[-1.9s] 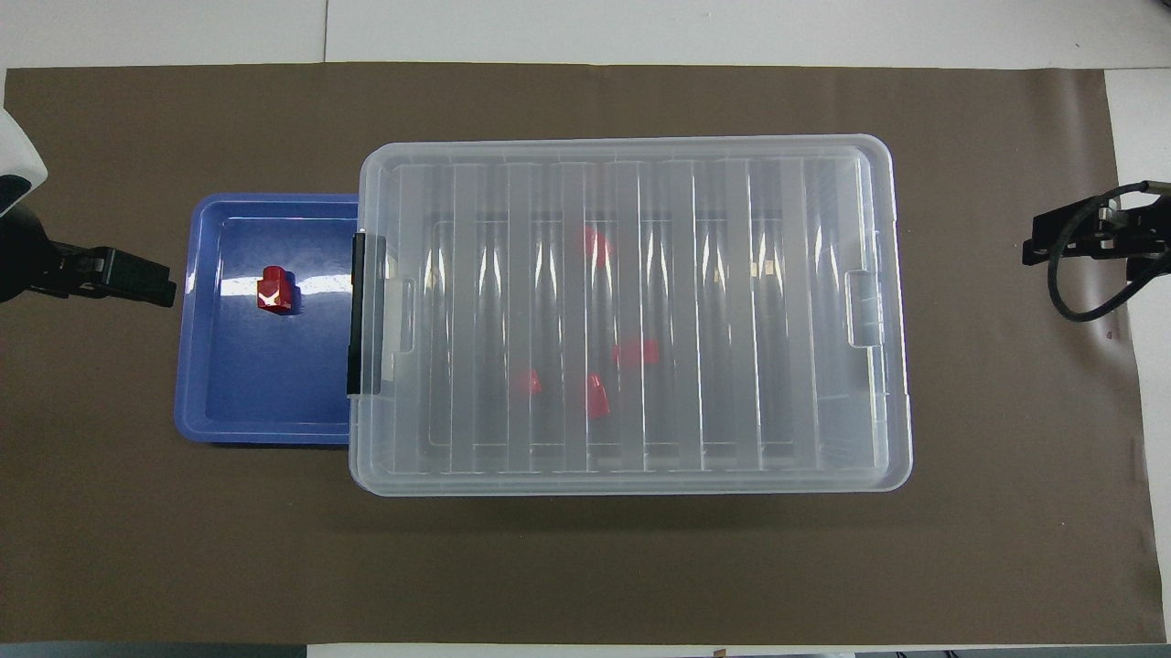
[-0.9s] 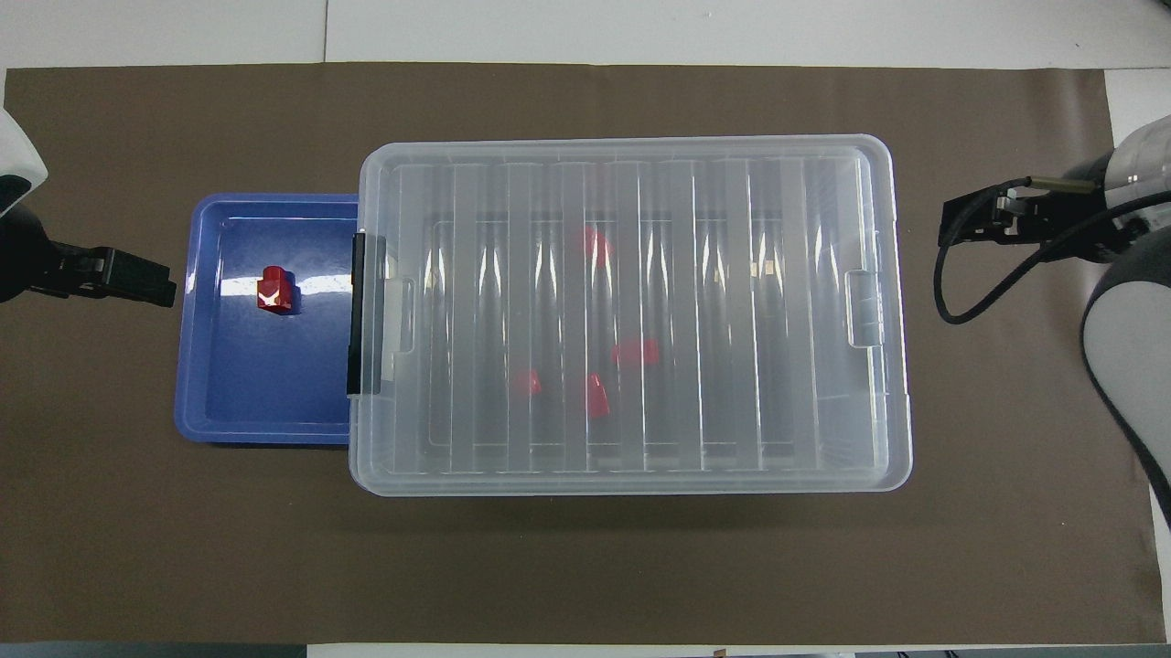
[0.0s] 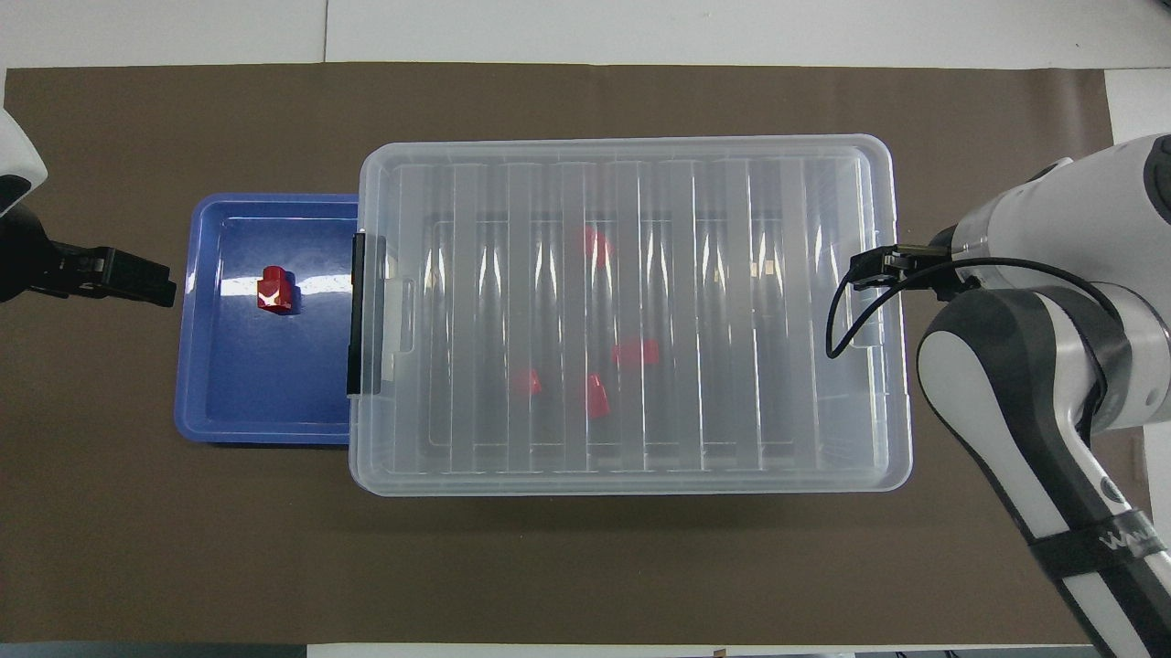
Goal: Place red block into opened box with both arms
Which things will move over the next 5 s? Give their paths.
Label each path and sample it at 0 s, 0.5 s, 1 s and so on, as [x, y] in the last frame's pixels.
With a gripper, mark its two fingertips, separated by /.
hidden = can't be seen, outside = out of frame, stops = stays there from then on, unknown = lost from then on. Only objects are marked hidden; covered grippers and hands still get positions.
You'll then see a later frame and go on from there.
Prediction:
clear plastic lid: [631, 314] [657, 313] [698, 313] [748, 315] [783, 316] [811, 318] [827, 318] stops
robot's left gripper: [158, 290]/[59, 283] [158, 290]/[59, 283] [158, 290]/[59, 283] [158, 290]/[59, 283] [159, 293]/[60, 286] [205, 278]/[115, 271] [258, 294]/[182, 288] [292, 289]/[225, 286] [289, 291]/[225, 291] [289, 288]/[249, 287] [265, 274]/[241, 273]
robot's right gripper: [940, 289]/[864, 280] [972, 288]/[897, 283] [1015, 282]/[939, 282] [1071, 284]/[995, 288] [1110, 288]/[1034, 293] [1133, 292]/[1056, 298] [1150, 295]/[1072, 302] [1162, 292]/[1084, 300] [1157, 260]/[1067, 268] [1112, 275]/[1012, 276] [1076, 290]/[975, 285]

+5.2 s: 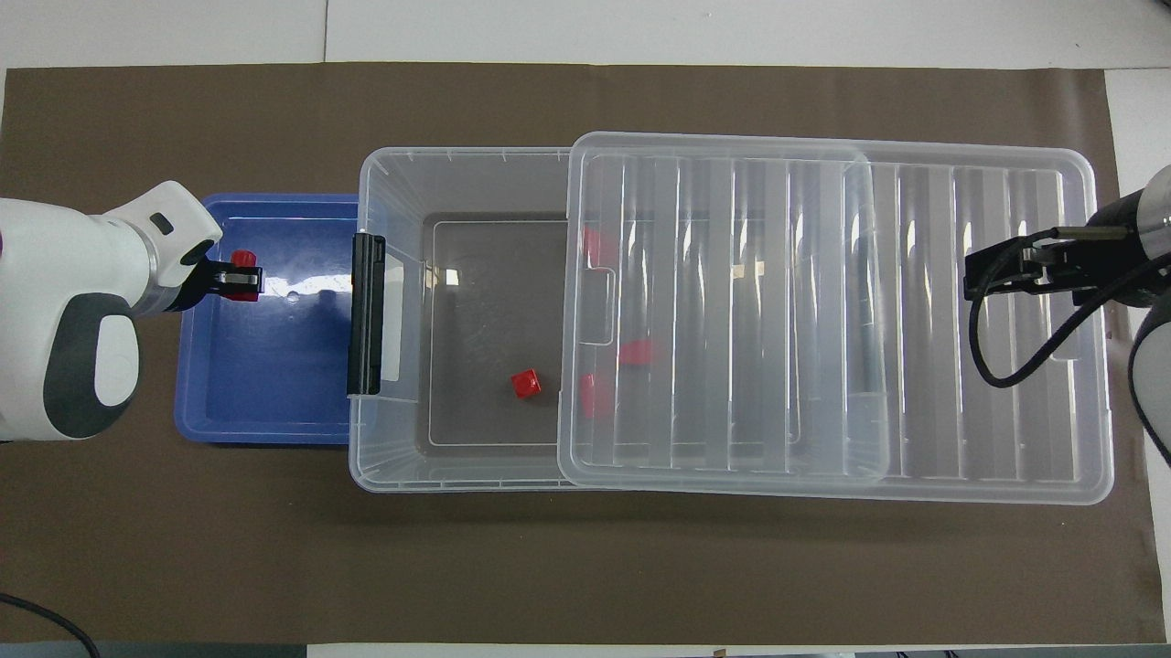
clear plastic lid: [834, 318] [834, 318] [834, 318] [834, 318] [834, 318] [834, 318] [834, 318] [834, 318] [833, 318] [816, 316] [761, 313]
red block: [241, 276] [303, 278] [456, 302] hidden hidden [478, 272] stops
robot's left gripper: [251, 276]/[224, 275] [317, 280]/[287, 277] [458, 293]/[432, 291] [484, 284]/[460, 283] [511, 267]/[452, 265] [483, 267]/[410, 265] [420, 280]/[335, 278] [303, 265]/[218, 264] [197, 241]/[103, 244] [160, 268]/[61, 270] [168, 293]/[71, 290]
robot's right gripper: [1076, 291]/[975, 287] [1076, 292]/[975, 288] [1076, 292]/[975, 288] [1076, 293]/[975, 288] [1076, 293]/[975, 288] [1078, 293]/[977, 288] [1120, 280]/[1071, 284] [1168, 294]/[1167, 294] [1124, 293]/[1123, 293] [1084, 293]/[1083, 293] [1025, 284]/[1024, 284]

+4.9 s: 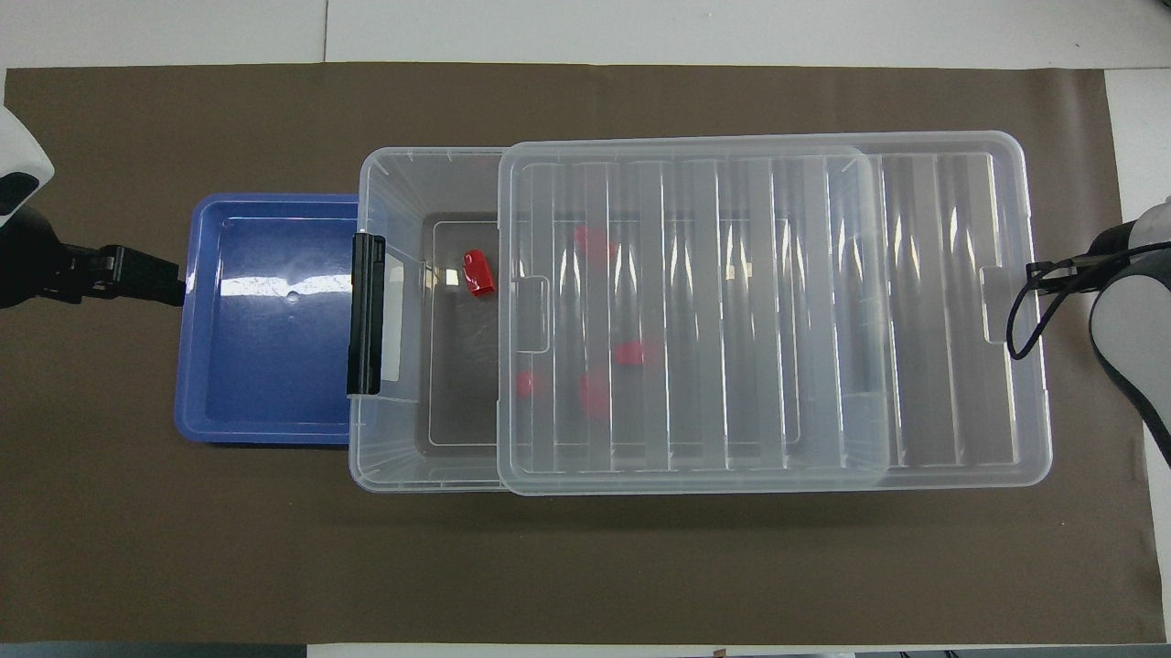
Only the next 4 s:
clear plastic lid: [770, 313] [720, 313] [669, 314] [649, 314] [634, 314] stops
robot's right gripper: [1037, 285]/[1036, 285] [984, 282]/[983, 282] [929, 281]/[928, 281] [922, 282]/[921, 282] [908, 283]/[907, 283] [975, 276]/[933, 270] [1101, 279]/[1000, 263] [1113, 290]/[1013, 280] [1094, 286]/[992, 282]

